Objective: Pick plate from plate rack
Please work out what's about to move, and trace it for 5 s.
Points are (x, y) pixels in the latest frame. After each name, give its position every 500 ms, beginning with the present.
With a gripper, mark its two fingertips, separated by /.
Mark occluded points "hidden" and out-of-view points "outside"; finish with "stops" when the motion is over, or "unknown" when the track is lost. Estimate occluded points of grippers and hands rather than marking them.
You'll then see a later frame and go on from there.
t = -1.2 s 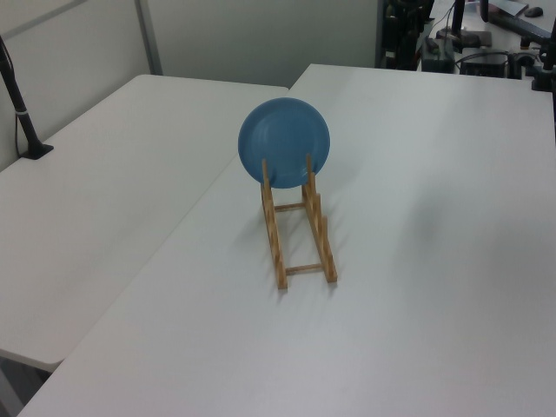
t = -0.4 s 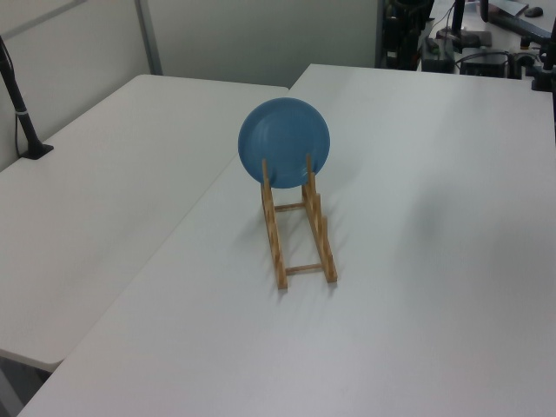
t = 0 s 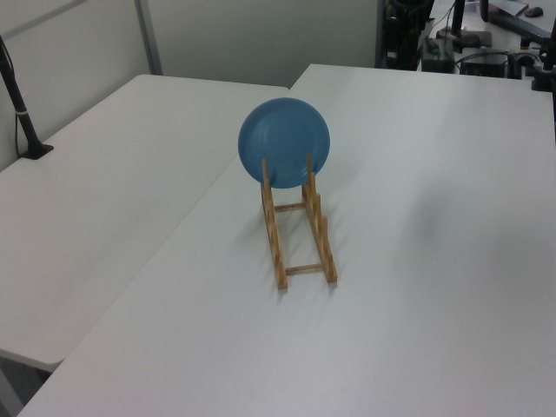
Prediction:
blue plate: (284, 142) (284, 142) (284, 142) (284, 142) (284, 142) (284, 142) (284, 142) (280, 142) (274, 133) (275, 109) (282, 82)
gripper: (410, 56)/(393, 69) (410, 55)/(393, 69) (397, 40)/(381, 56) (347, 33)/(331, 55) (321, 59)/(312, 86) (307, 82)/(297, 107) (299, 98)/(291, 114) (296, 102)/(292, 109) (294, 97)/(292, 101) (288, 67)/(286, 71) (298, 35)/(297, 37)

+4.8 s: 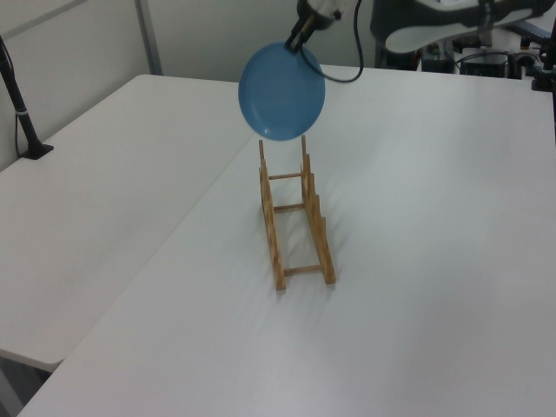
blue plate: (281, 91) (282, 73) (301, 70) (345, 89) (367, 102) (375, 127) (375, 149) (373, 158) stops
gripper: (293, 46)/(290, 50) (302, 33)/(300, 35) (322, 37)/(320, 37) (361, 59)/(360, 60) (377, 80)/(376, 81) (387, 106)/(386, 106) (382, 131)/(381, 131) (382, 136)/(380, 138) (386, 135)/(378, 142) (382, 112)/(371, 121) (404, 77)/(390, 93)

